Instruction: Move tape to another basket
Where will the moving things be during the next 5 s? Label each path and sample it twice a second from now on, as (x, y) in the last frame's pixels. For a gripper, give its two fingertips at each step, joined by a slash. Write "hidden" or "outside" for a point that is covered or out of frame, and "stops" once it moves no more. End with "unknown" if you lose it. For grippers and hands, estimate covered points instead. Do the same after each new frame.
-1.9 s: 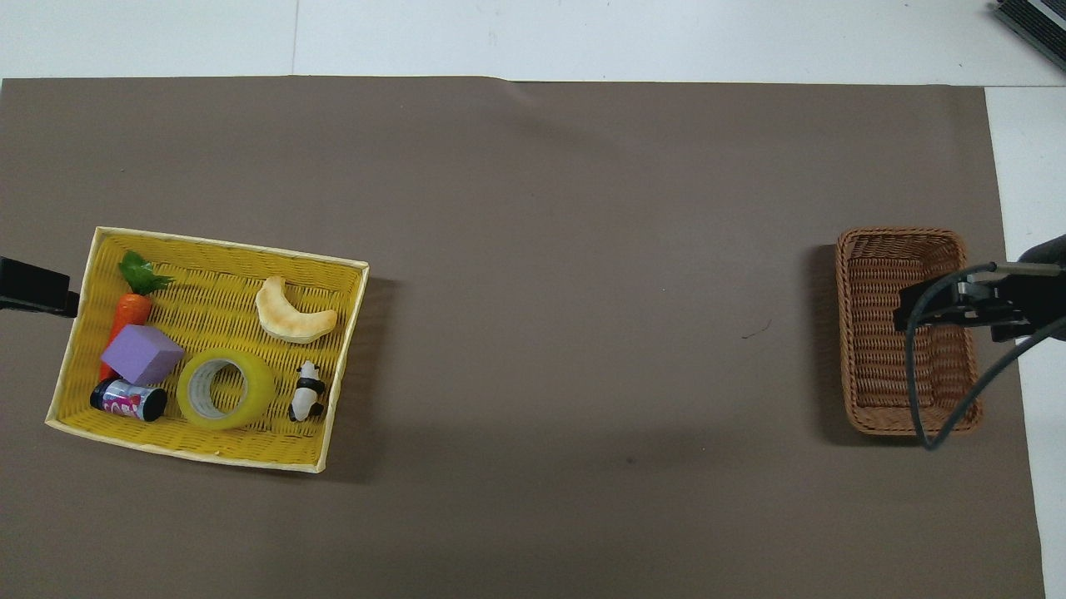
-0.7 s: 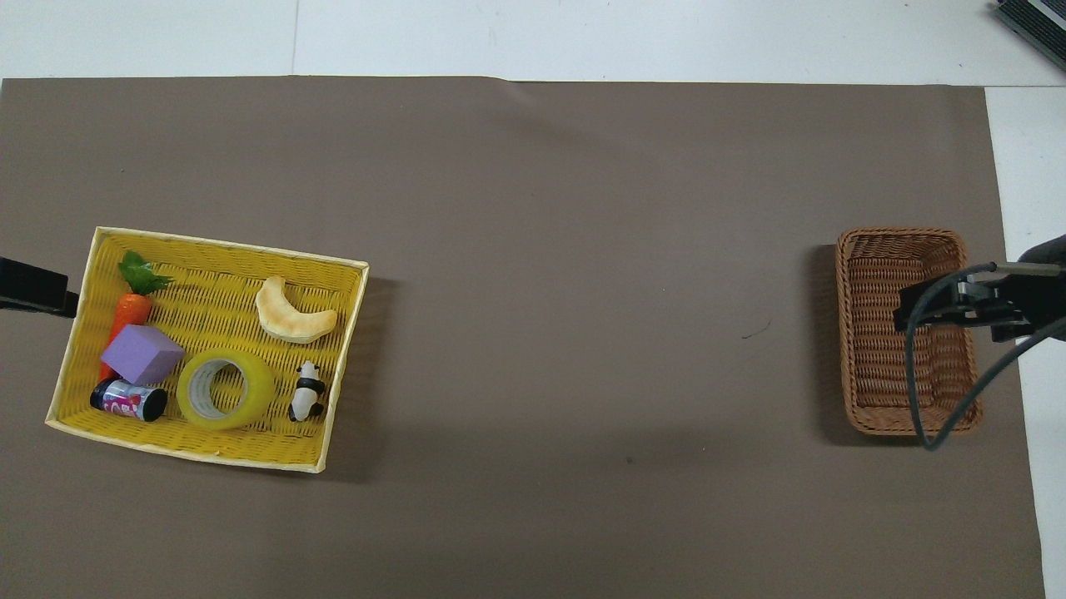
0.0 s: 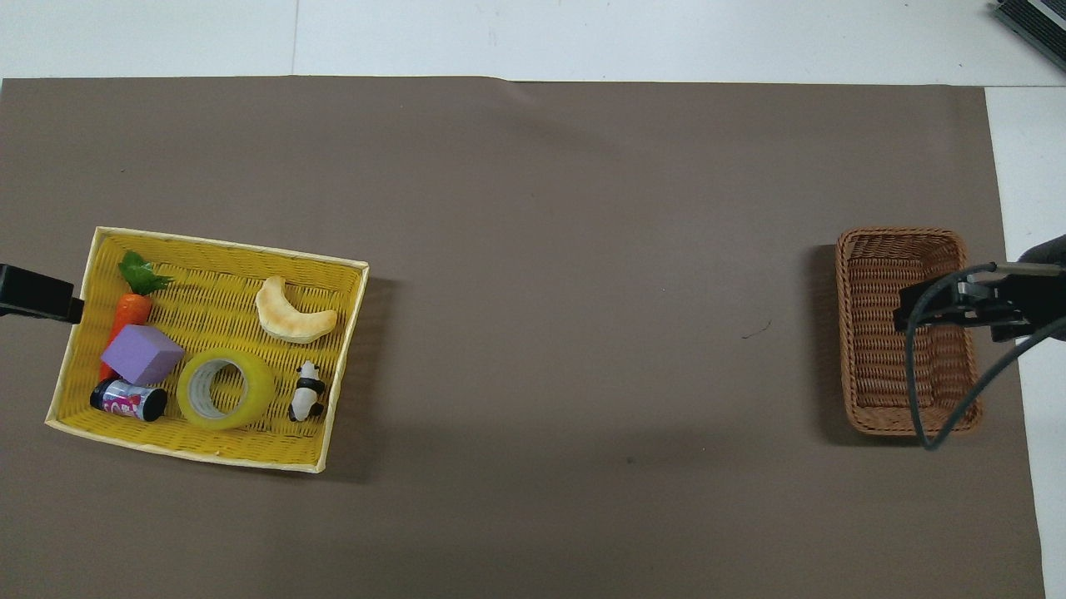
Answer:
yellow tape roll: (225, 388) (225, 388) (225, 388) (225, 388) (225, 388) (225, 388) (228, 393) (196, 367) (149, 330) (122, 285) (125, 280)
robot's left gripper: (70, 310)/outside (111, 332)/(25, 315) (138, 354)/(72, 324) (176, 373)/(128, 336) (209, 374)/(166, 338) (215, 379)/(183, 351) (213, 377)/(204, 369) (185, 355)/(175, 346) (124, 317)/(110, 310) (87, 277)/(68, 275) (98, 283)/(79, 284)

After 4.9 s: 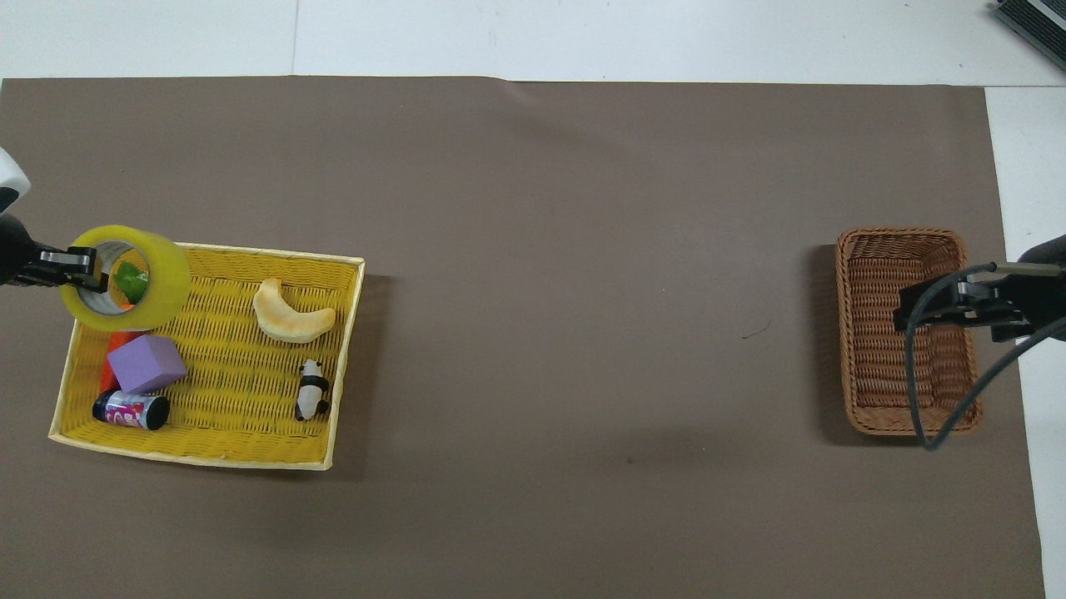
yellow tape roll: (125, 280) (123, 283) (186, 290) (284, 301) (391, 318) (475, 339) (542, 362) (581, 366) (600, 349) (611, 341) (641, 328)
robot's left gripper: (98, 281)/(79, 281) (96, 286)/(77, 286) (139, 295)/(121, 295) (265, 304)/(247, 306) (367, 328)/(350, 330) (447, 342)/(431, 345) (517, 367)/(501, 370) (564, 372)/(549, 375) (575, 351)/(560, 355) (588, 346)/(573, 351) (609, 338)/(575, 347)
robot's right gripper: (993, 329)/(901, 320) (993, 329)/(901, 320) (993, 329)/(901, 320) (992, 329)/(901, 320) (948, 291)/(862, 284) (814, 302)/(743, 302) (702, 314)/(645, 289) (665, 334)/(609, 321) (672, 345)/(620, 338) (656, 352)/(617, 343) (657, 344)/(637, 336)

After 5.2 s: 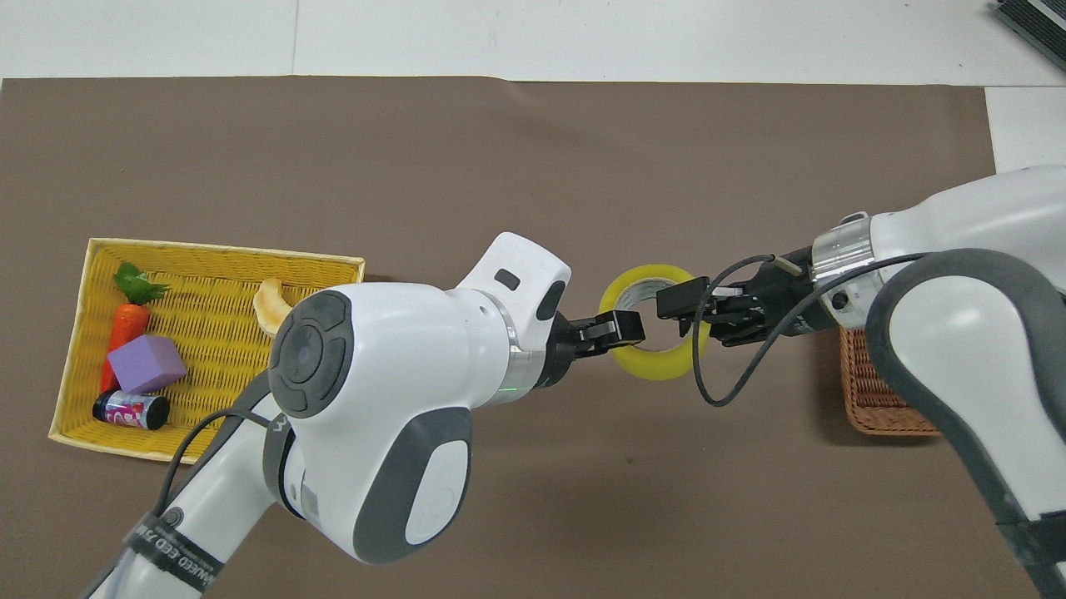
yellow tape roll: (655, 321) (809, 295) (910, 298) (914, 299) (913, 314) (916, 328) stops
robot's left gripper: (630, 332)/(575, 348) (557, 295)/(493, 328) (424, 277)/(359, 307) (243, 259)/(165, 269) (150, 288)/(57, 283) (137, 281)/(47, 279) (129, 286)/(39, 285) (123, 285)/(33, 285) (123, 285)/(33, 285) (123, 285)/(33, 285) (95, 282)/outside
robot's right gripper: (669, 332)/(662, 329) (826, 303)/(825, 303) (931, 302)/(929, 301) (939, 300)/(920, 298) (967, 295)/(911, 290) (990, 243)/(918, 243) (966, 287)/(883, 282) (1030, 305)/(935, 300) (1038, 293)/(943, 287) (1045, 288)/(951, 281) (1064, 288)/(966, 281)

